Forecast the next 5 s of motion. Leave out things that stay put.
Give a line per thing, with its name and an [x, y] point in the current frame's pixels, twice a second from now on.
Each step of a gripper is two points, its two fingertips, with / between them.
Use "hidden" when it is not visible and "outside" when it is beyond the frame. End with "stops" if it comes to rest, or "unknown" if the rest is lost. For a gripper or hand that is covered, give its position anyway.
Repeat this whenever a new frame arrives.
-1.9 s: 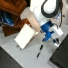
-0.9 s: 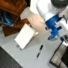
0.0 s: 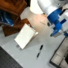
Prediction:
black box lid with white tab: [67, 59] [62, 55] stops
gripper: outside outside outside outside [63, 40]/outside [56, 42]/[63, 40] [53, 43]/[59, 41] [51, 45]/[58, 44] [51, 47]/[58, 45] [52, 49]/[59, 47] [53, 49]/[59, 47]

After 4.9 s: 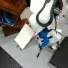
black box lid with white tab: [62, 55] [62, 55] [62, 54] [63, 54] [63, 54] [64, 55] [65, 56] [67, 58] hidden hidden hidden
gripper: [53, 49]/[59, 47] [56, 48]/[57, 48] [56, 48]/[57, 48] [57, 46]/[57, 45] [58, 44]/[59, 44] [63, 41]/[63, 41] [67, 40]/[67, 39] outside outside outside outside

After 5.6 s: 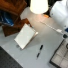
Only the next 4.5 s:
gripper: outside outside outside outside outside [63, 39]/outside [50, 35]/[61, 38] [44, 34]/[54, 38] [38, 31]/[46, 35] [37, 30]/[44, 34]

